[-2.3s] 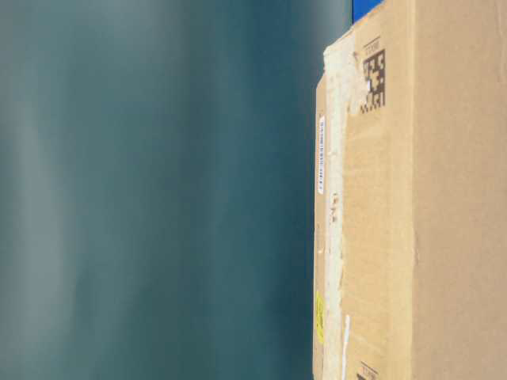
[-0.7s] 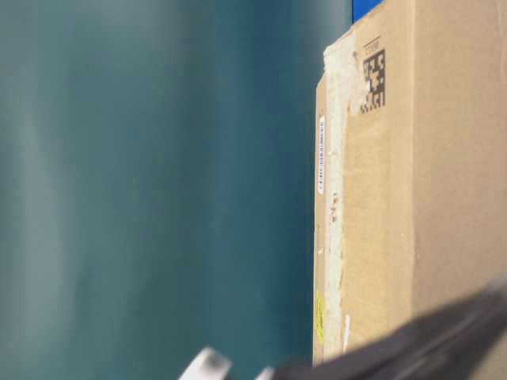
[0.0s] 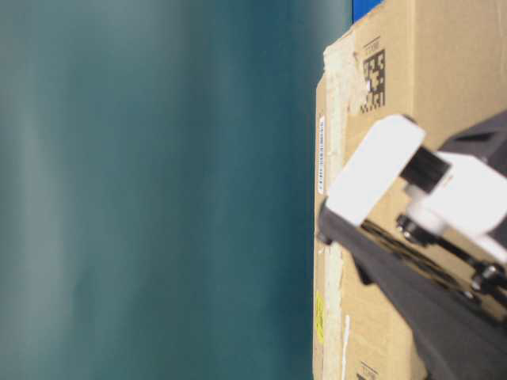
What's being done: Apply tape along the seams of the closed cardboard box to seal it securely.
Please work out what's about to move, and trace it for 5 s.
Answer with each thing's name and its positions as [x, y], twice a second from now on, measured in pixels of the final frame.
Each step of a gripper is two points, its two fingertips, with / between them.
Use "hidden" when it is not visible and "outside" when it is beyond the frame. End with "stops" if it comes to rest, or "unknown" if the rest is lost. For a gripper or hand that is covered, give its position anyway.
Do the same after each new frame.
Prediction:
strip of tan tape: hidden hidden hidden [448, 97] [305, 204] [298, 216] [311, 223] [323, 231] [327, 235] stops
left gripper: outside outside outside [364, 168]/[376, 184] [227, 253]/[239, 262] [237, 257]/[246, 262] [260, 258]/[270, 265] [284, 259]/[293, 267] [292, 262]/[301, 270] [295, 264]/[304, 272] [298, 266]/[306, 274]
right gripper: outside outside outside outside outside outside outside [117, 66]/[128, 63] [146, 161]/[157, 158] [209, 231]/[220, 228] [291, 237]/[301, 234]

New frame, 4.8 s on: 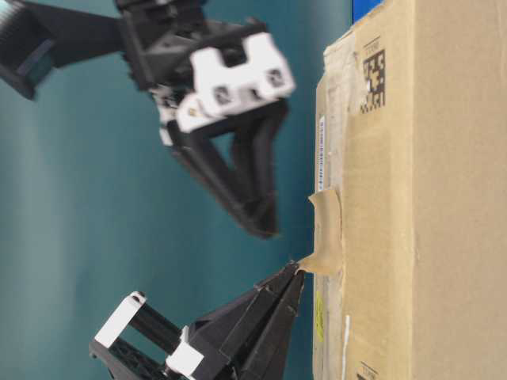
strip of tan tape: [327, 236] [332, 237] [335, 239] [337, 244] [338, 249] [342, 249] [340, 249] [333, 249] [333, 249] [335, 249] [340, 249]
left gripper: [295, 264]/[304, 272] [300, 268]/[309, 276] [306, 272]/[314, 279] [296, 261]/[321, 292] [286, 251]/[329, 305] [302, 273]/[342, 327] [248, 282]/[298, 329] [205, 280]/[231, 300] [241, 268]/[249, 273] [312, 251]/[320, 256] [335, 265]/[343, 270]
right gripper: [264, 237]/[275, 234] [326, 238]/[336, 234] [333, 238]/[342, 233] [336, 236]/[345, 231] [339, 234]/[349, 230] [341, 233]/[351, 228] [339, 226]/[349, 221] [240, 217]/[249, 214] [228, 236]/[237, 233] [281, 260]/[289, 256] [318, 249]/[325, 245]

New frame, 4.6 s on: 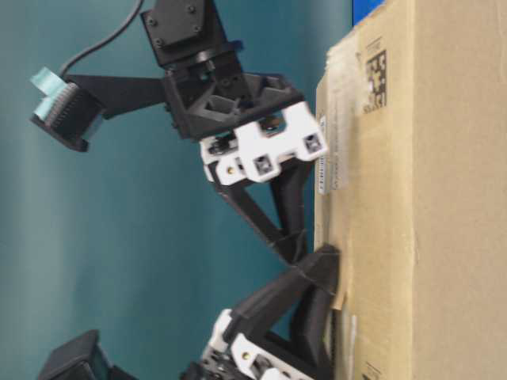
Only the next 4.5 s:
strip of tan tape: [335, 249] [342, 249] [343, 249] [339, 249] [340, 249] [347, 249] [351, 249] [347, 249] [340, 249] [338, 249]
left gripper: [329, 247]/[336, 252] [337, 270]/[345, 275] [326, 281]/[335, 286] [291, 277]/[300, 282] [314, 240]/[322, 244] [348, 256]/[356, 260] [354, 286]/[362, 290] outside outside outside
right gripper: [293, 265]/[301, 261] [325, 244]/[332, 240] [316, 224]/[323, 221] [258, 207]/[266, 204] [285, 243]/[293, 240] [340, 254]/[349, 250] [352, 225]/[360, 221] [279, 172]/[288, 168] [180, 94]/[189, 91] outside

